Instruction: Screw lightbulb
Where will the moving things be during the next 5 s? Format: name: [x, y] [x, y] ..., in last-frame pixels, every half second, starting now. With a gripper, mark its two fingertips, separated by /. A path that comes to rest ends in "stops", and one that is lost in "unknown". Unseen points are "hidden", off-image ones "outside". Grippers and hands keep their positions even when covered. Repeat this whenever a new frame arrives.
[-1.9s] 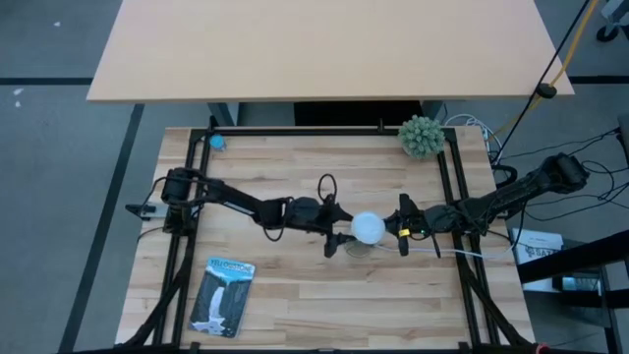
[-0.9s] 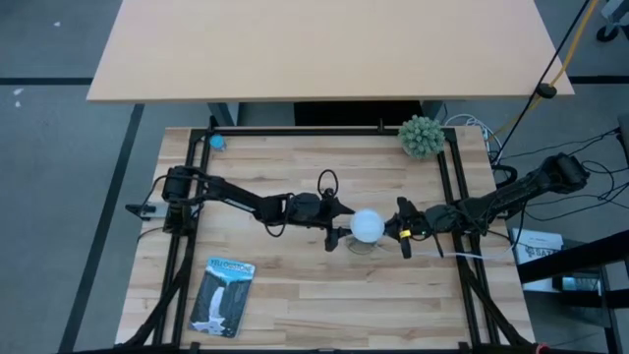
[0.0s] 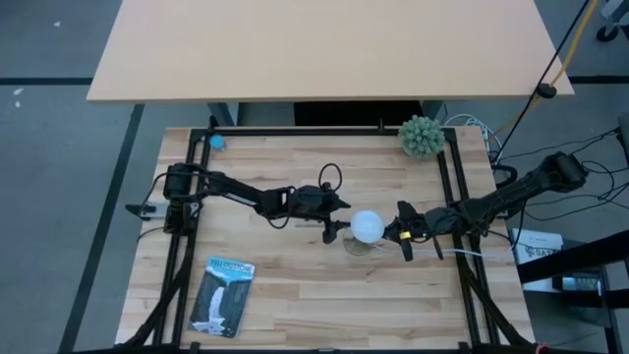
robot's left gripper: [350, 208]/[353, 225] [350, 222]/[352, 239] [350, 220]/[355, 237] [343, 222]/[348, 239] [340, 223]/[345, 241] [346, 225]/[349, 242] [351, 225]/[354, 240] [353, 235]/[353, 236] [355, 240]/[355, 240] [357, 234]/[357, 234] [357, 231]/[357, 231]
robot's right gripper: [375, 234]/[375, 234] [376, 218]/[376, 218] [376, 217]/[376, 217] [390, 240]/[390, 240] [385, 236]/[385, 236] [374, 224]/[374, 224] [370, 223]/[370, 223] [369, 220]/[369, 220] [367, 222]/[367, 222] stops

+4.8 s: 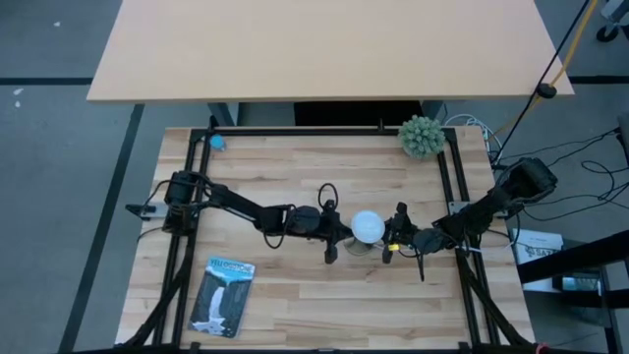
white lightbulb: [368, 227] [368, 228] [368, 230] [365, 229] [365, 228] [364, 230] [362, 250] [366, 258] stops
round lamp base with white cord: [359, 240] [359, 241] [359, 243] [358, 243] [358, 242] [358, 244] [356, 260] [360, 268] stops
robot's left gripper: [357, 234]/[357, 234] [357, 229]/[357, 229] [356, 226]/[356, 226] [359, 244]/[359, 244] [358, 238]/[358, 238] [356, 236]/[356, 236] [354, 225]/[354, 225] [353, 230]/[353, 230] [349, 234]/[349, 234] [343, 250]/[343, 250] [345, 271]/[345, 271]
robot's right gripper: [366, 225]/[366, 225] [365, 227]/[365, 227] [365, 229]/[365, 229] [361, 226]/[361, 226] [361, 226]/[361, 226] [362, 231]/[362, 231] [362, 241]/[362, 241] [366, 232]/[366, 232] [392, 227]/[392, 227] [404, 233]/[404, 233] [402, 236]/[402, 236]

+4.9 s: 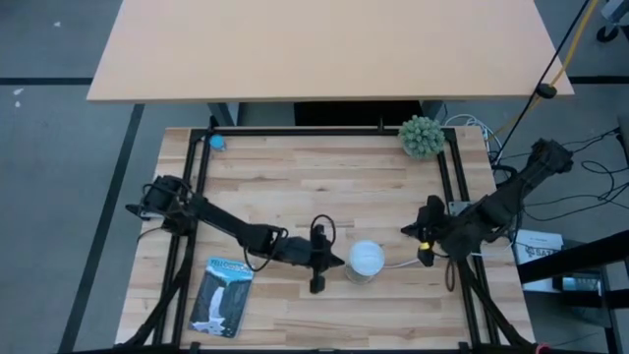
robot's left gripper: [344, 264]/[344, 264] [352, 286]/[352, 286] [360, 293]/[360, 293] [354, 288]/[354, 288] [360, 283]/[360, 283] [362, 272]/[362, 272] stops
robot's right gripper: [402, 230]/[402, 230] [397, 242]/[397, 242] [400, 268]/[400, 268] [379, 270]/[379, 270] [375, 258]/[375, 258] [374, 258]/[374, 258] [370, 256]/[370, 256] [370, 262]/[370, 262] [372, 272]/[372, 272] [375, 255]/[375, 255] [374, 263]/[374, 263]

